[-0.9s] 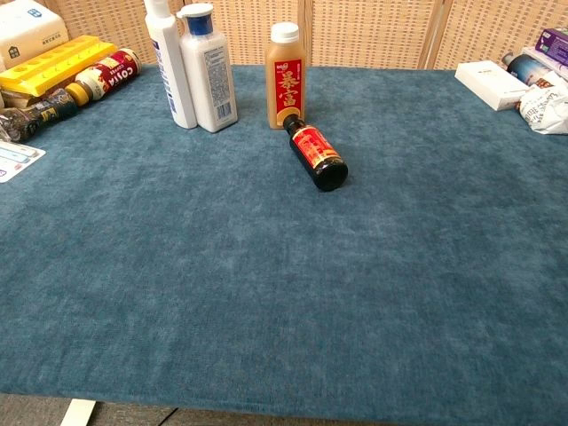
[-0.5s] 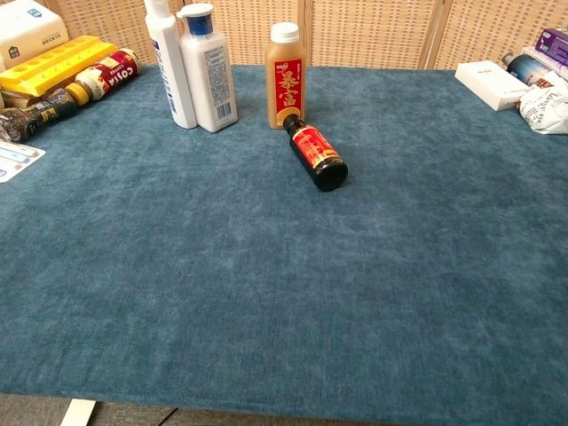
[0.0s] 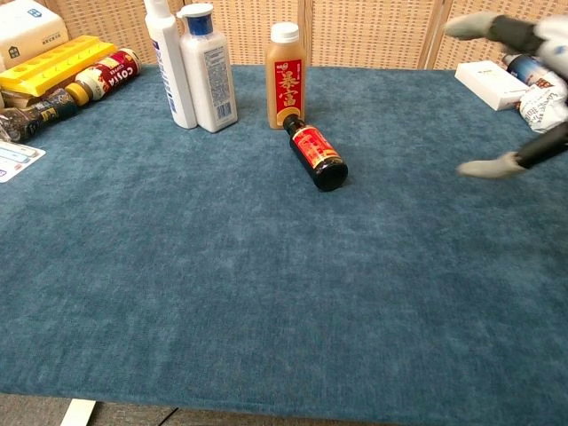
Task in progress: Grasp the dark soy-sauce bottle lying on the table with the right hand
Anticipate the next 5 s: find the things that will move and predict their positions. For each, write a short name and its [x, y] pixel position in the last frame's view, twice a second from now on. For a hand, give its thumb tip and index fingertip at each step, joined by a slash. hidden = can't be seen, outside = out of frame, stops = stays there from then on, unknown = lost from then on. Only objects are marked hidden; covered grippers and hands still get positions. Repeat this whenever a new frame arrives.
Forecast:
dark soy-sauce bottle: [317, 154] [317, 154] [317, 154] [317, 154] [317, 154] [323, 146] [328, 143] [330, 141] [330, 141] [326, 147] [333, 145]
right robot hand: [459, 169]/[446, 29] [347, 170]/[343, 60] [315, 173]/[318, 71] [304, 173]/[314, 79] [304, 179]/[314, 88] [331, 164]/[341, 74] [336, 164]/[344, 77] [326, 170]/[330, 87] [321, 171]/[324, 92] [319, 172]/[325, 118] [328, 170]/[337, 125]

